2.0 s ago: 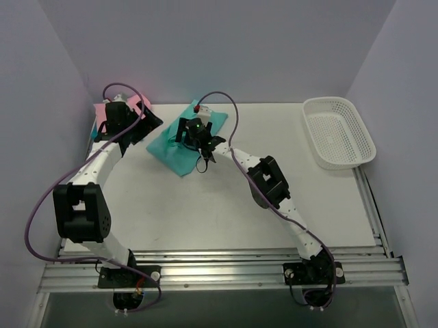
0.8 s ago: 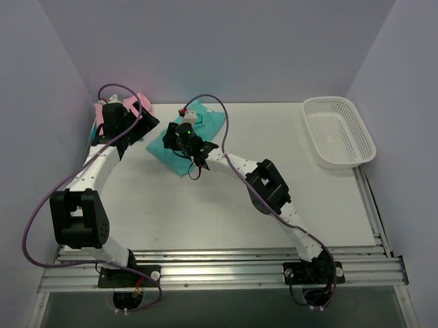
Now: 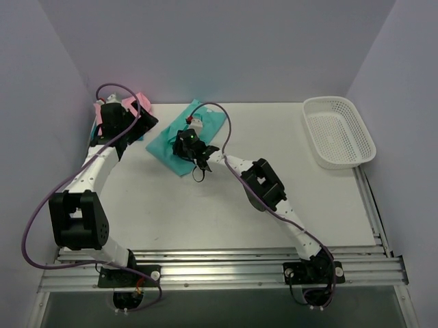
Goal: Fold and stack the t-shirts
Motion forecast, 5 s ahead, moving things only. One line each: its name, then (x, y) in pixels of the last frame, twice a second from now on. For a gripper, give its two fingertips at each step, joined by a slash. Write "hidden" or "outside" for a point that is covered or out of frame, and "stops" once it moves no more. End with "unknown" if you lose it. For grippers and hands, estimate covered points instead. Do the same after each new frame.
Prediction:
light teal t-shirt: (186, 138) (186, 137) (186, 135) (193, 131) (194, 130) (194, 130) (194, 130) (195, 130) (198, 128) (198, 131) (201, 138)
robot's left gripper: (141, 132)/(156, 120) (141, 132)/(156, 120) (142, 133)/(157, 121) (141, 133)/(156, 121) (143, 134)/(158, 123) (151, 144)/(165, 132) (157, 151)/(170, 137) (160, 150)/(168, 140) (166, 138)/(166, 138) (168, 145)/(168, 145) (184, 150)/(184, 150)
robot's right gripper: (173, 148)/(179, 149) (165, 155)/(172, 156) (174, 144)/(181, 145) (192, 120)/(203, 122) (220, 81)/(240, 90) (232, 94)/(254, 104) (221, 119)/(244, 127) (218, 126)/(241, 134) (205, 149)/(229, 153) (199, 162)/(223, 165) (201, 185)/(224, 183)

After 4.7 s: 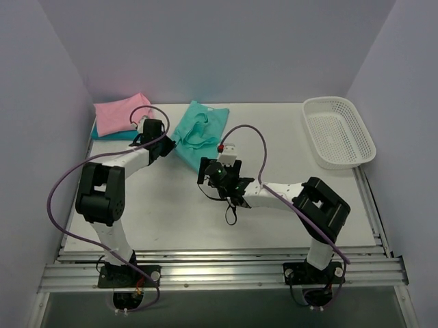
light teal t-shirt: (200, 137) (203, 140) (206, 142) (208, 144) (209, 146) (209, 146) (214, 151) (217, 160) (216, 167) (209, 177) (215, 189)
robot's left gripper: (175, 145)/(175, 145) (185, 152)/(185, 152) (187, 161)/(187, 161) (194, 163)/(194, 163) (194, 165)/(194, 165) (196, 166)/(196, 166) (197, 165)/(197, 165) (192, 148)/(192, 148) (197, 150)/(197, 150) (194, 153)/(194, 153) (190, 199)/(190, 199)
robot's right gripper: (201, 172)/(224, 174) (196, 189)/(217, 185) (219, 182)/(240, 186) (208, 179)/(226, 185) (218, 177)/(235, 185) (215, 169)/(227, 178) (222, 181)/(224, 181) (221, 153)/(222, 154) (226, 166)/(227, 167) (206, 186)/(208, 186) (219, 206)/(220, 206)

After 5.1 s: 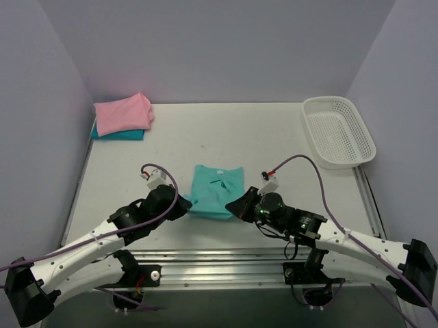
light teal t-shirt: (217, 192) (225, 187) (234, 179) (243, 165) (256, 153) (274, 145) (274, 140) stops
robot's left gripper: (189, 203)/(189, 203) (195, 195)/(195, 195) (205, 171)/(205, 171) (213, 146)/(213, 146) (233, 130)/(244, 127) (224, 129)/(240, 126) (225, 124)/(241, 122) (223, 125)/(239, 123) (219, 131)/(234, 126) (211, 134)/(226, 128) (210, 134)/(224, 128)
robot's right gripper: (226, 206)/(228, 206) (236, 202)/(238, 202) (245, 183)/(247, 184) (248, 164)/(250, 165) (275, 153)/(276, 154) (292, 150)/(293, 151) (290, 82)/(295, 100) (285, 92)/(290, 108) (265, 97)/(272, 105) (260, 118)/(261, 119) (273, 120)/(274, 121)

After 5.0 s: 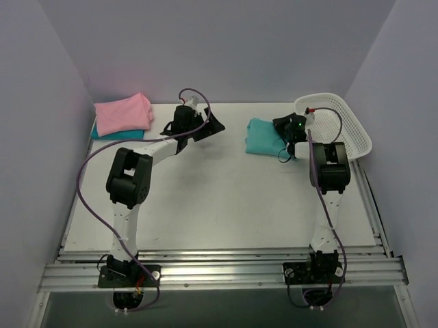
light teal t-shirt: (273, 139) (264, 140) (251, 144) (247, 149) (247, 149) (247, 149) (226, 134) (204, 119) (176, 113) (145, 112) (133, 102)
robot's left gripper: (210, 133)/(224, 127) (210, 135)/(224, 128) (193, 135)/(205, 125) (194, 158)/(208, 147) (209, 162)/(223, 153) (217, 152)/(232, 143) (232, 150)/(232, 150) (205, 117)/(205, 117) (147, 116)/(147, 116) (131, 104)/(131, 104) (120, 92)/(120, 92)
robot's right gripper: (273, 120)/(274, 122) (270, 122)/(271, 123) (236, 128)/(239, 133) (247, 98)/(262, 110) (260, 109)/(276, 122) (270, 106)/(286, 119) (281, 105)/(296, 118) (284, 103)/(298, 116) (287, 101)/(297, 114) (279, 106)/(288, 119) (281, 107)/(288, 120)

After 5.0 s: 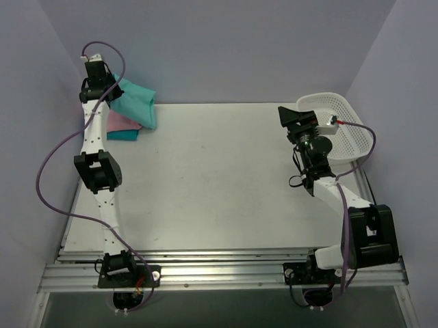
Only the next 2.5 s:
light teal t-shirt: (132, 101) (119, 107) (115, 110) (113, 112) stops
robot's left gripper: (118, 93)/(118, 93) (97, 100)/(97, 100) (89, 117)/(94, 114) (82, 128)/(96, 116) (71, 96)/(89, 82) (96, 94)/(117, 79)
robot's right gripper: (280, 107)/(288, 120) (277, 111)/(284, 124) (280, 111)/(285, 124) (280, 113)/(284, 126) (279, 116)/(283, 129) (254, 115)/(265, 128)

